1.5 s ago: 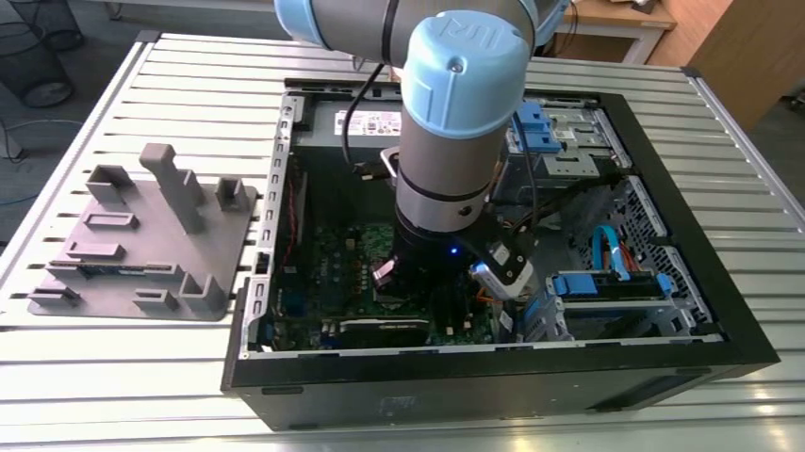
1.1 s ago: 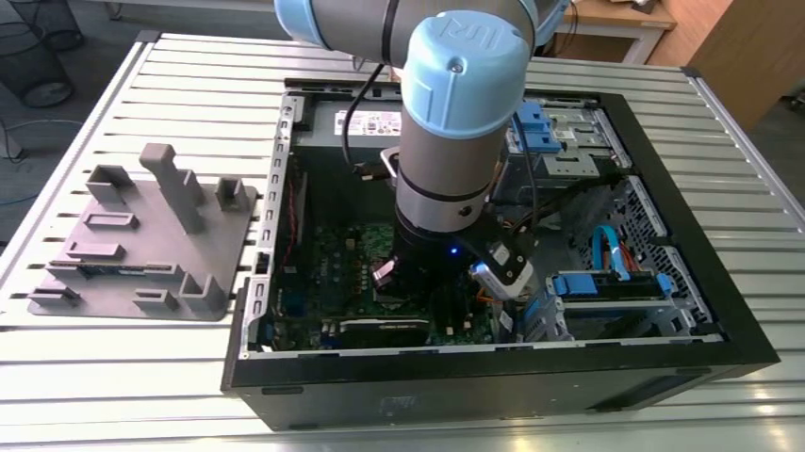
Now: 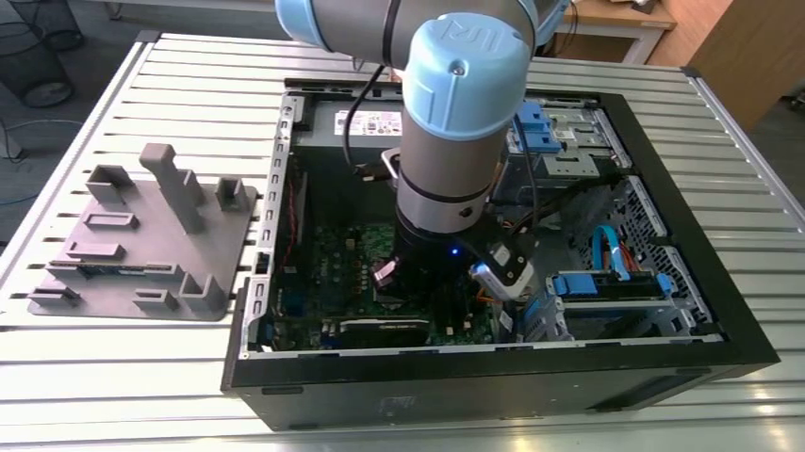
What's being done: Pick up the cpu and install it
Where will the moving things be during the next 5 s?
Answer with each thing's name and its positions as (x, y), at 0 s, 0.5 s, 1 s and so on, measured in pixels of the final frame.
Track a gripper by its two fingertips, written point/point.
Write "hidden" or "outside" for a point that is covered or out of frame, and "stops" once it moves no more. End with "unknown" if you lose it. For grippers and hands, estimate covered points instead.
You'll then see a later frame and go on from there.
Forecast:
gripper: (427, 307)/(427, 307) (427, 307)/(427, 307) (427, 307)/(427, 307) (428, 303)/(428, 303) (429, 299)/(429, 299) (429, 299)/(429, 299) (424, 298)/(424, 298) (425, 293)/(424, 293) (425, 287)/(425, 287) (415, 283)/(415, 284) (408, 279)/(407, 279)

